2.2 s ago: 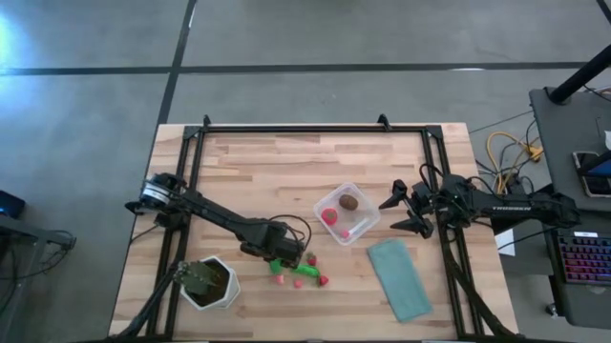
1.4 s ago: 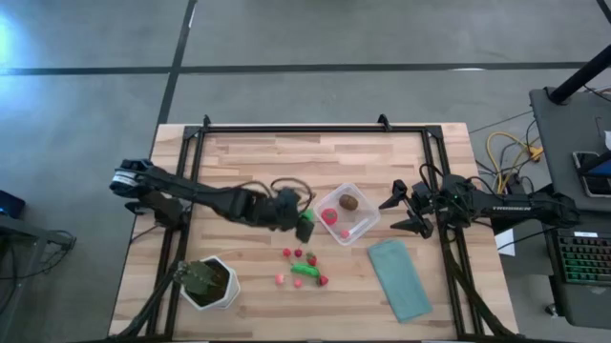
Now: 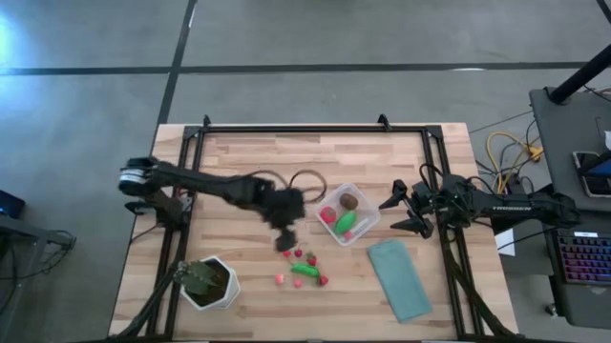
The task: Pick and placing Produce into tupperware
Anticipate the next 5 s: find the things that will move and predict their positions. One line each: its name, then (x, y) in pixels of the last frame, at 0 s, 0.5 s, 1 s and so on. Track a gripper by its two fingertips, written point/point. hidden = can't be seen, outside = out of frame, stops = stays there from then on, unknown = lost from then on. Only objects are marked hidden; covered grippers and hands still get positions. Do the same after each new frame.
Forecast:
robot's left gripper: (295, 224)/(297, 240) (288, 231)/(284, 249) (288, 241)/(284, 257) (290, 244)/(288, 258) (289, 248)/(287, 258) (288, 248)/(287, 258) (289, 246)/(288, 256) (290, 246)/(289, 256) (290, 248)/(289, 254) (294, 229)/(294, 236) (332, 201)/(332, 208)

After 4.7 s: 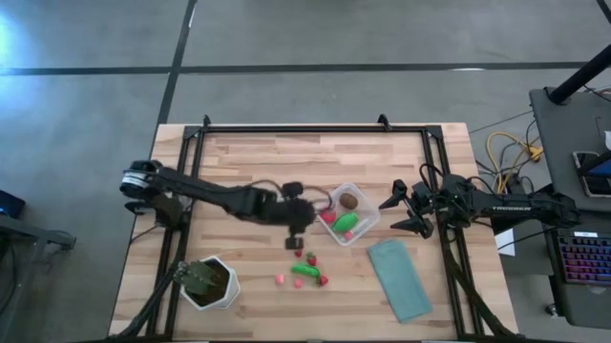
robot's left gripper: (312, 212)/(313, 219) (339, 203)/(339, 211) (317, 199)/(319, 214) (305, 236)/(300, 251) (300, 241)/(294, 255) (293, 241)/(303, 249) (289, 246)/(298, 249) (295, 247)/(306, 251) (290, 247)/(302, 251) (307, 252)/(319, 256) (314, 257)/(325, 259)

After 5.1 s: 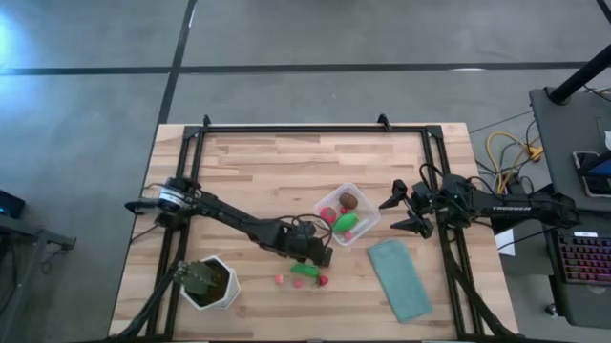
robot's left gripper: (313, 255)/(325, 258) (295, 247)/(308, 252) (297, 239)/(310, 245) (301, 239)/(313, 245) (301, 238)/(312, 244) (307, 244)/(318, 252) (303, 241)/(314, 249) stops

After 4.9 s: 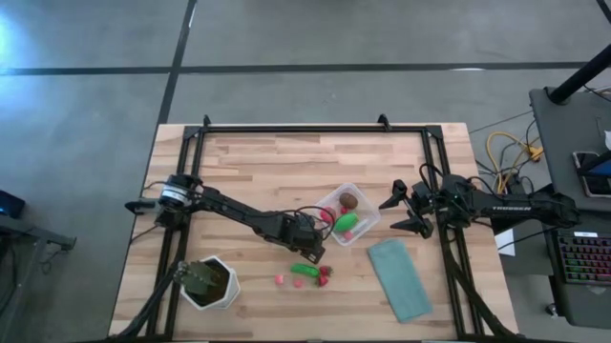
robot's left gripper: (304, 244)/(311, 248) (311, 246)/(316, 250) (316, 237)/(321, 241) (322, 236)/(325, 248) (318, 235)/(317, 248) (318, 232)/(318, 245) (319, 234)/(318, 247) (319, 236)/(318, 247) (317, 239)/(317, 245) (317, 238)/(317, 244) (332, 225)/(332, 231)

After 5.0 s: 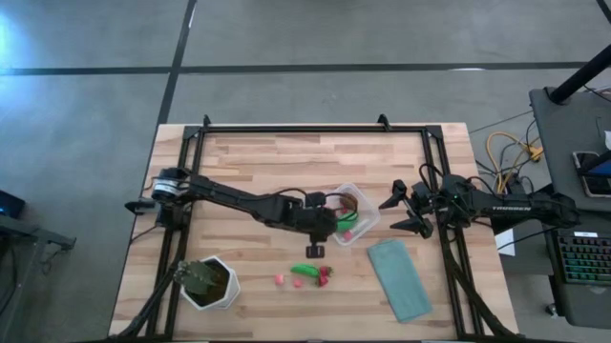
robot's left gripper: (332, 225)/(332, 231) (338, 204)/(339, 210) (342, 197)/(346, 211) (332, 163)/(339, 177) (260, 82)/(263, 100) outside/(108, 10) outside (226, 98)/(229, 114) (263, 183)/(264, 197) (268, 231)/(270, 248) (268, 265)/(267, 282)

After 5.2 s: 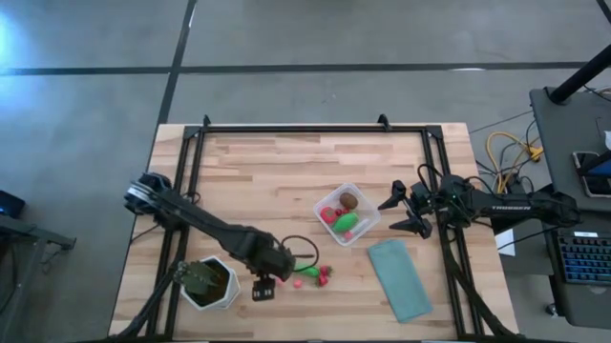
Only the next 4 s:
robot's left gripper: (271, 268)/(271, 284) (275, 269)/(276, 285) (286, 274)/(286, 290) (288, 272)/(289, 288) (282, 270)/(283, 286) (282, 272)/(283, 287) (281, 273)/(282, 285) (281, 275)/(282, 283) (294, 248)/(295, 255)

